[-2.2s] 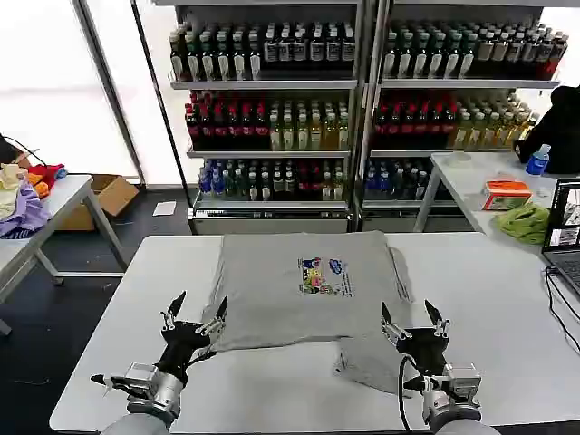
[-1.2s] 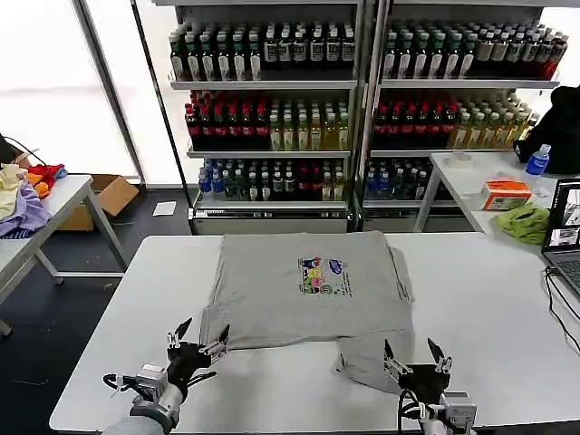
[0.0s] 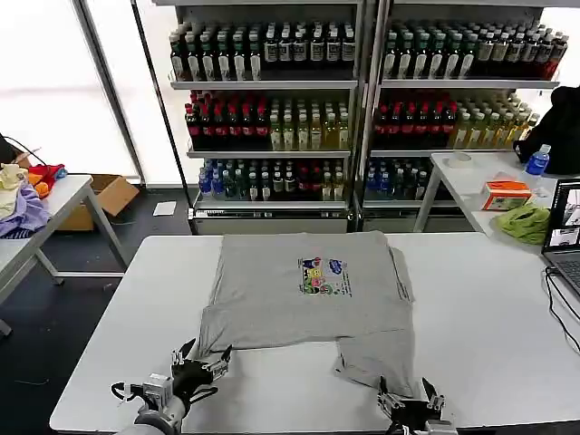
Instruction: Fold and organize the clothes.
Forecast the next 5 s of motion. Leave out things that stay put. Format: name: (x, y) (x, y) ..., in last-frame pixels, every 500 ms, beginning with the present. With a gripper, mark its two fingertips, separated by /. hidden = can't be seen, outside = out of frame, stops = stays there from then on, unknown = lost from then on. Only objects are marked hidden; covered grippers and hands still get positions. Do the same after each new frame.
grey printed shirt: (312, 296) (312, 296) (311, 292) (310, 289) (310, 284) (309, 274) (308, 268) stops
robot's left gripper: (199, 339)/(230, 343) (219, 349)/(219, 349) (221, 350)/(221, 350) (228, 330)/(228, 330) (222, 304)/(222, 304) (229, 278)/(229, 278) (233, 265)/(233, 265) (222, 269)/(248, 270) (216, 277)/(243, 279) (210, 281)/(238, 282) (209, 283)/(237, 285)
robot's right gripper: (384, 376)/(419, 376) (400, 382)/(400, 382) (398, 382)/(398, 382) (402, 349)/(402, 349) (404, 304)/(404, 304) (402, 266)/(402, 266) (390, 244)/(391, 244) (364, 249)/(391, 252) (372, 252)/(399, 258) (390, 267)/(419, 272) (397, 284)/(426, 286)

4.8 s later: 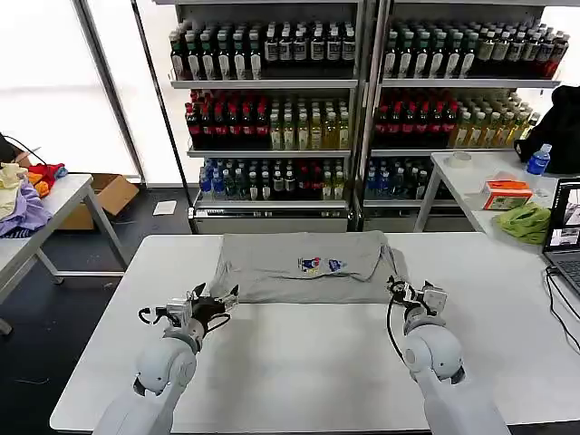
grey printed shirt: (308, 268) (308, 268) (308, 268) (309, 271) (309, 277) (306, 296) (309, 322) (309, 327) stops
robot's left gripper: (209, 282)/(237, 283) (211, 284)/(238, 285) (220, 292)/(220, 292) (219, 298)/(219, 298) (213, 301)/(213, 301) (202, 322)/(202, 322) (179, 357)/(214, 360) (172, 350)/(209, 354) (174, 311)/(209, 318) (195, 276)/(224, 286) (211, 254)/(237, 263)
robot's right gripper: (395, 277)/(425, 280) (395, 288)/(424, 290) (394, 296)/(416, 297) (405, 301)/(405, 301) (405, 297)/(405, 297) (412, 325)/(412, 325) (413, 357)/(451, 359) (432, 348)/(472, 353) (425, 301)/(461, 304) (392, 255)/(421, 250) (367, 239)/(393, 231)

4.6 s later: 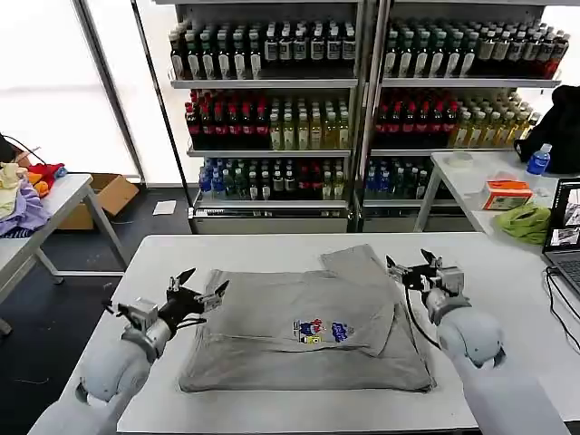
robot's left gripper: (199, 269)/(227, 279) (212, 251)/(237, 260) (214, 252)/(238, 260) (214, 257)/(238, 265) (211, 266)/(234, 272) (221, 276)/(221, 276) (223, 279)/(223, 279) (227, 267)/(227, 267) (221, 262)/(221, 262) (222, 275)/(222, 275) (222, 297)/(222, 297)
robot's right gripper: (386, 251)/(414, 244) (365, 236)/(390, 228) (363, 238)/(387, 232) (359, 245)/(383, 240) (356, 253)/(379, 248) (371, 257)/(371, 257) (373, 259)/(373, 259) (376, 246)/(376, 246) (379, 240)/(379, 240) (382, 261)/(382, 261) (393, 300)/(393, 300)

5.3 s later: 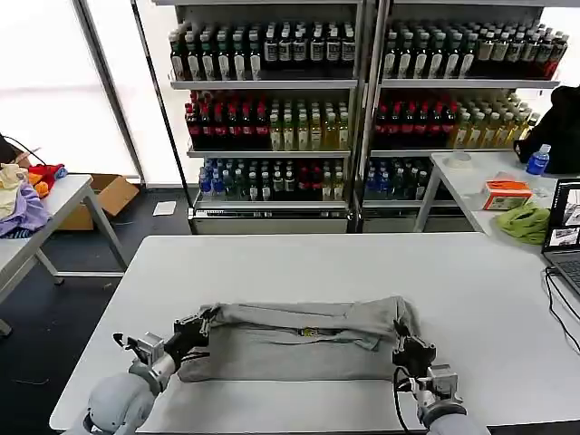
grey printed shirt: (302, 342) (302, 343) (304, 343) (304, 343) (304, 343) (301, 343) (292, 343) (261, 342) (215, 339) (205, 338) (218, 339)
robot's left gripper: (219, 307)/(219, 307) (202, 312)/(228, 323) (200, 308)/(227, 320) (190, 301)/(220, 308) (197, 312)/(226, 314) (211, 325)/(211, 325) (207, 327)/(207, 327) (132, 314)/(132, 314) (87, 295)/(87, 295) (162, 314)/(162, 314) (217, 316)/(217, 316)
robot's right gripper: (398, 321)/(398, 321) (403, 335)/(403, 335) (391, 340)/(423, 335) (412, 303)/(449, 300) (417, 292)/(456, 290) (419, 288)/(458, 287) (421, 283)/(460, 282) (420, 277)/(459, 276) (422, 280)/(461, 279) (428, 285)/(468, 285) (434, 292)/(474, 292)

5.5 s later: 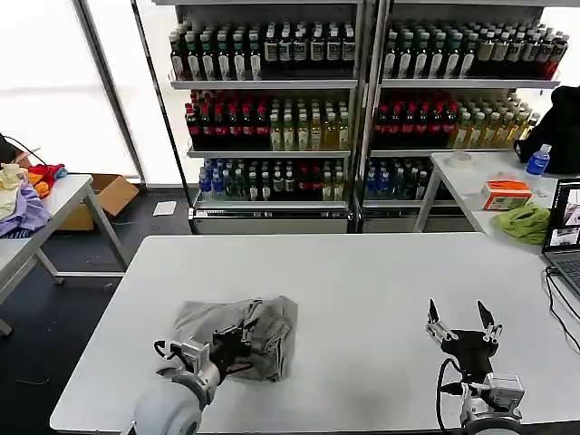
grey printed shirt: (232, 339) (239, 337) (247, 335) (248, 334) (248, 334) (248, 334) (242, 334) (235, 333) (228, 333) (140, 317) (121, 310)
robot's left gripper: (254, 317)/(254, 317) (279, 314)/(279, 314) (284, 308)/(312, 317) (262, 295)/(290, 298) (193, 292)/(221, 290) (189, 307)/(217, 305) (195, 317)/(222, 316) (212, 324)/(212, 324) (202, 321)/(202, 321) (98, 302)/(98, 302) (77, 275)/(77, 275)
robot's right gripper: (435, 299)/(475, 300) (438, 303)/(478, 305) (433, 304)/(471, 306) (424, 297)/(461, 297) (418, 287)/(454, 286) (417, 287)/(454, 287) (419, 289)/(455, 288) (419, 285)/(455, 285) (419, 281)/(455, 281) (414, 276)/(450, 275) (422, 279)/(458, 280)

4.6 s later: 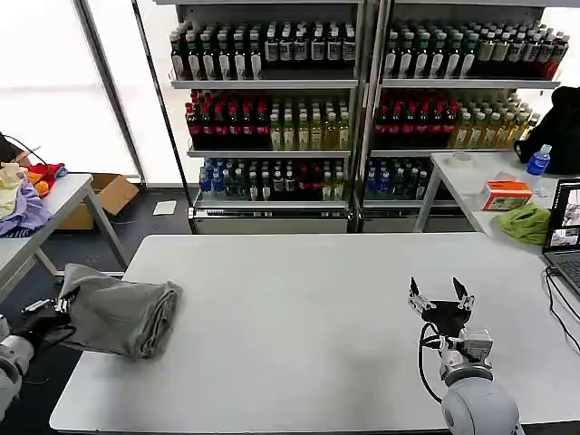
grey printed shirt: (118, 313) (121, 309) (171, 312) (220, 314) (244, 318) (253, 322) (261, 325) (261, 325) (263, 325) (283, 321) (322, 311)
robot's left gripper: (81, 293)/(81, 293) (88, 277)/(88, 277) (199, 291)/(199, 291) (250, 290)/(280, 299) (280, 276)/(311, 284) (221, 269)/(252, 273) (176, 274)/(209, 274) (164, 280)/(196, 280) (161, 281)/(194, 280) (160, 282)/(193, 281) (166, 280)/(198, 279)
robot's right gripper: (415, 276)/(450, 276) (423, 281)/(459, 281) (431, 287)/(467, 288) (428, 293)/(465, 295) (410, 293)/(445, 293) (354, 296)/(384, 299) (310, 297)/(337, 300) (313, 304)/(315, 305) (314, 312)/(314, 312) (328, 305)/(328, 305) (368, 285)/(373, 285)

